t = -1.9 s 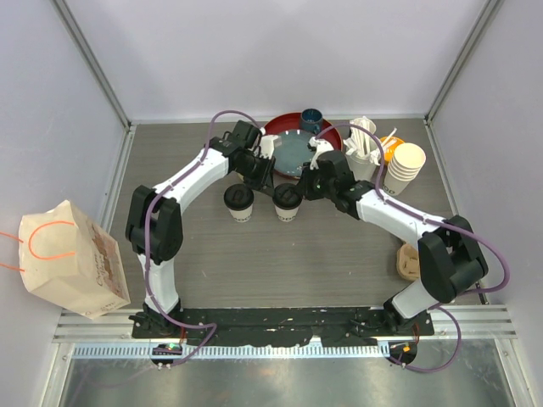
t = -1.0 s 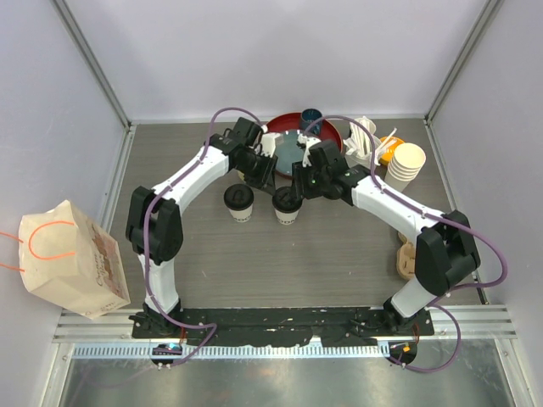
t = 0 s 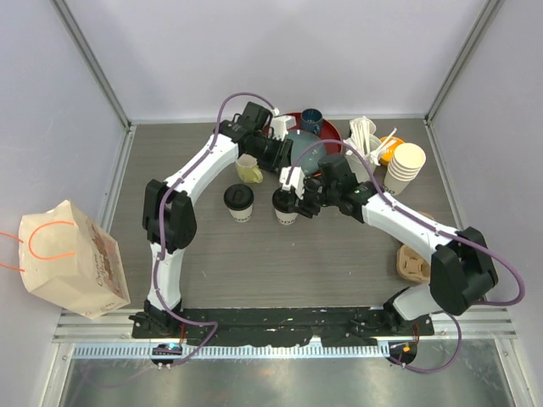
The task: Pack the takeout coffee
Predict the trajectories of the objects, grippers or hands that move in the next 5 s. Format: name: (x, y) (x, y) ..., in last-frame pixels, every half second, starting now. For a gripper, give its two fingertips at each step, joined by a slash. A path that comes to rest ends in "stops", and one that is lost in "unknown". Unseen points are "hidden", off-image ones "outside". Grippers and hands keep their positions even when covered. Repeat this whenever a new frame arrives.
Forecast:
paper bag with orange handles: (73, 259) (73, 259) (73, 259) (73, 259) (73, 259) (73, 259) (73, 259) (73, 259) (73, 259) (73, 252) (81, 184)
robot's left gripper: (285, 176)/(293, 178) (285, 186)/(291, 188) (286, 187)/(288, 187) (286, 186)/(288, 187) (284, 183)/(292, 186) (280, 172)/(290, 175) (241, 148)/(258, 157) (106, 177)/(143, 190) (52, 236)/(92, 241) (89, 247)/(89, 247) (92, 182)/(92, 182)
robot's right gripper: (290, 209)/(292, 199) (289, 207)/(290, 200) (290, 207)/(290, 202) (289, 207)/(290, 202) (290, 211)/(293, 200) (286, 195)/(292, 180) (308, 158)/(324, 148) (309, 172)/(329, 163) (308, 180)/(327, 171) stops

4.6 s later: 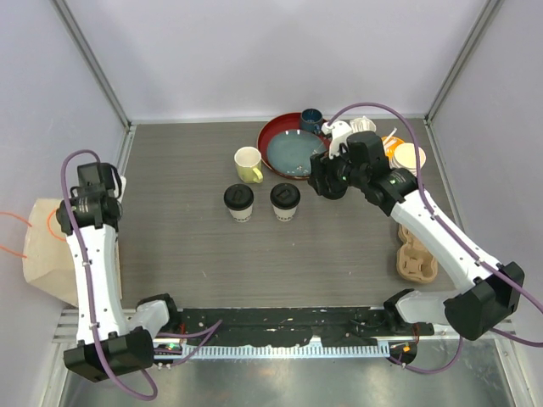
paper bag with orange handles: (73, 248) (107, 176) (241, 174) (278, 203) (258, 207) (258, 211) (270, 216) (261, 228) (255, 237) stops
robot's left gripper: (91, 241)/(91, 241) (113, 155)/(113, 155) (229, 172)/(229, 172) (259, 213)/(259, 213) (245, 228)/(245, 228) (250, 231)/(250, 231) (254, 237)/(254, 237) (253, 237)/(249, 264) (217, 154)/(234, 189) (218, 171)/(228, 202) (233, 197)/(235, 206)
robot's right gripper: (309, 181)/(329, 171) (309, 180)/(329, 172) (325, 172)/(348, 167) (360, 160)/(388, 160) (358, 163)/(385, 161) (354, 166)/(381, 164) (353, 167)/(379, 165) (353, 172)/(380, 170) (368, 181)/(400, 189) (365, 184)/(397, 192) (380, 188)/(409, 199)

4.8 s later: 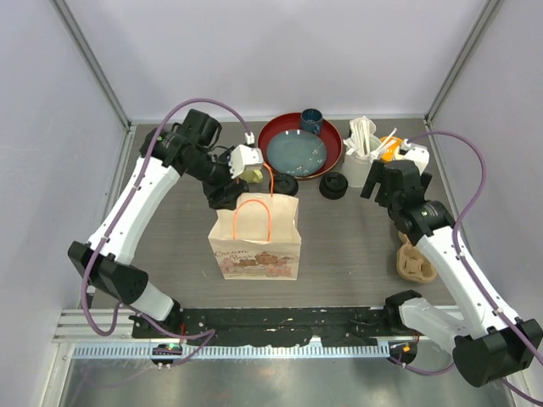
paper bag with orange handles: (255, 237) (251, 244) (244, 246) (237, 248) stops
robot's left gripper: (232, 187)/(236, 207) (219, 218)/(219, 218) (206, 224)/(206, 224) (201, 222)/(201, 222) stops
robot's right gripper: (372, 185)/(403, 194) (407, 206)/(428, 223) (419, 226)/(432, 247) (416, 235)/(423, 248) (412, 231)/(422, 249) (403, 228)/(416, 254) (408, 228)/(409, 256) (408, 237)/(410, 258) (414, 235)/(417, 252) (408, 231)/(414, 251) (404, 230)/(417, 252)

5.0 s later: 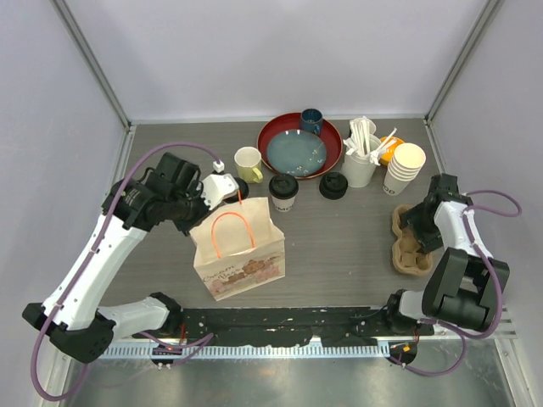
brown pulp cup carrier: (412, 240) (412, 240) (412, 240) (412, 240) (411, 241) (411, 244) (414, 245) (405, 247) (387, 245) (382, 244) (378, 244)
brown pulp cup carrier: (412, 242) (412, 242) (412, 242) (412, 242) (411, 242) (411, 245) (414, 247) (405, 248) (387, 247) (383, 246) (380, 246)
robot's right gripper: (404, 229)/(419, 251) (403, 216)/(421, 228) (392, 215)/(407, 218) (397, 214)/(405, 215) (395, 213)/(403, 214) (392, 221)/(401, 222) (395, 225)/(400, 226) (388, 224)/(392, 225) (371, 222)/(374, 223) (371, 215)/(374, 216) (375, 215)/(377, 215)

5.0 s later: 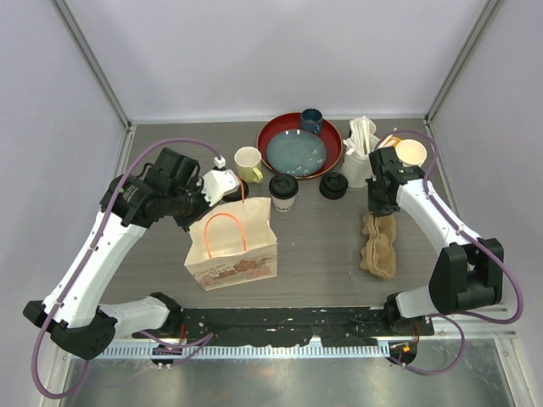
paper bag with orange handles: (232, 243) (232, 243) (232, 243) (232, 243) (231, 242) (227, 241) (219, 241) (213, 242) (208, 242) (198, 242) (205, 240)
brown pulp cup carrier: (378, 244) (369, 243) (361, 242) (348, 241) (334, 241) (315, 236) (301, 245) (282, 249) (298, 250) (331, 244) (332, 232)
brown pulp cup carrier: (380, 246) (374, 244) (367, 243) (353, 243) (330, 245) (319, 247) (316, 249) (316, 249) (319, 250) (350, 253) (353, 252)
robot's left gripper: (201, 217)/(201, 217) (201, 217)/(201, 217) (201, 217)/(201, 217) (201, 217)/(201, 217) (201, 216)/(201, 216) (197, 214)/(197, 214) (183, 217)/(183, 217) (179, 217)/(179, 217) (173, 219)/(173, 219) (157, 219)/(157, 219) (162, 218)/(162, 218)
robot's right gripper: (376, 215)/(377, 215) (368, 216)/(369, 216) (386, 208)/(387, 208) (353, 214)/(353, 214) (328, 213)/(328, 213) (316, 200)/(316, 200) (296, 227)/(296, 227) (282, 226)/(282, 226) (303, 226)/(303, 226) (346, 220)/(346, 220) (344, 213)/(344, 213)

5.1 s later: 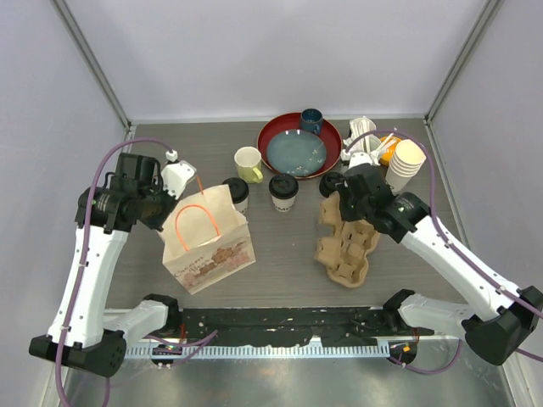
paper bag with orange handles: (206, 239) (226, 239) (241, 241) (214, 230) (206, 225) (204, 224) (204, 224) (204, 224) (205, 224) (210, 224) (216, 226)
brown pulp cup carrier: (332, 230) (310, 181) (267, 176) (301, 196) hidden hidden (294, 265) (293, 268) (293, 270) (296, 269) (306, 266)
robot's left gripper: (166, 218)/(166, 218) (187, 218)/(187, 218) (201, 222)/(201, 222) (175, 212)/(175, 212) (166, 212)/(166, 212) (166, 212)/(166, 212) (166, 212)/(166, 212) (167, 212)/(167, 212) (169, 213)/(169, 213) (174, 215)/(174, 215) (179, 216)/(179, 216)
robot's right gripper: (342, 207)/(342, 207) (320, 158)/(320, 158) (281, 150)/(281, 150) (307, 177)/(307, 177) (307, 213)/(307, 213) (281, 245)/(281, 245) (275, 274)/(276, 269) (271, 271)/(286, 252) (280, 265)/(303, 253) (287, 269)/(304, 261) (299, 263)/(309, 258)

